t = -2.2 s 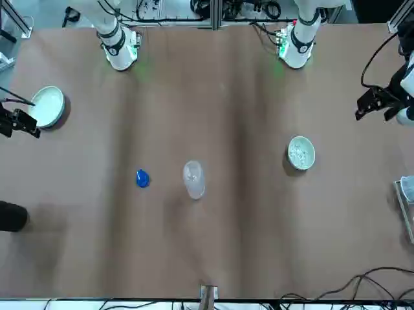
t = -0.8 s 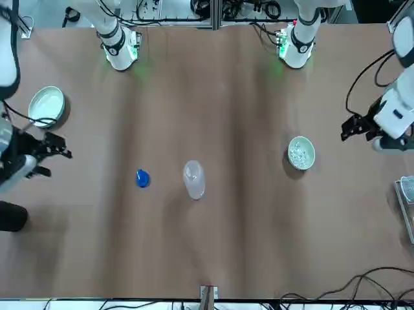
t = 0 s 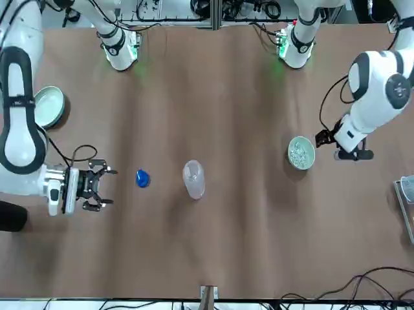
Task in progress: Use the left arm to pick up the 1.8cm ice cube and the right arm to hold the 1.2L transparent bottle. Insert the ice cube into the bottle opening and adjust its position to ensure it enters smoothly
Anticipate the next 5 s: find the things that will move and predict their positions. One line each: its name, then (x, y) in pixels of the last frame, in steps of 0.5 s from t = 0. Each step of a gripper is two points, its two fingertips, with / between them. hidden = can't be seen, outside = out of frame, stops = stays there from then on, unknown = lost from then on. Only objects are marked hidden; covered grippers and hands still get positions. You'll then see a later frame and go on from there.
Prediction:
left gripper: (117, 172)/(113, 202) (146, 176)/(146, 207) (169, 172)/(169, 198) (179, 169)/(179, 195) (187, 165)/(188, 191) (186, 167)/(190, 193) stops
right gripper: (317, 147)/(338, 147) (305, 149)/(322, 150) (298, 156)/(310, 156) (294, 156)/(304, 157) (293, 156)/(302, 157) (292, 157)/(300, 158) (294, 157)/(299, 158) (297, 156)/(302, 157) (299, 155)/(304, 156) (301, 153)/(306, 154) (290, 153)/(295, 155)

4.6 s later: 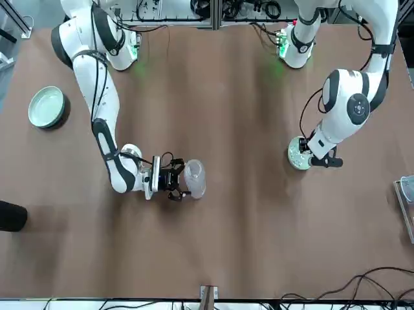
right gripper: (301, 152)/(307, 153) (287, 154)/(292, 155) (263, 154)/(268, 156) (233, 160)/(238, 161) (203, 165)/(208, 167) (194, 166)/(200, 168) (192, 167)/(197, 169) (189, 167)/(194, 169) (188, 168)/(194, 170) (187, 168)/(195, 170) (187, 167)/(198, 170)

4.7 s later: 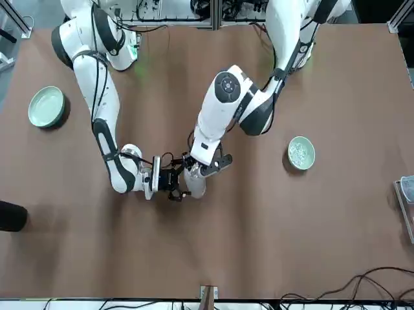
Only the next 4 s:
left gripper: (186, 167)/(191, 193) (186, 169)/(189, 195) (185, 171)/(187, 197) (184, 172)/(184, 199) (184, 175)/(180, 203) (153, 178)/(151, 209) (126, 170)/(120, 199) (89, 163)/(68, 182) (49, 134)/(21, 133)
right gripper: (187, 168)/(196, 170) (188, 166)/(199, 169) (189, 165)/(201, 168) (190, 163)/(204, 167) (231, 151)/(252, 154) (276, 130)/(301, 131) (314, 121)/(343, 121) (338, 121)/(367, 123) (342, 116)/(371, 119)

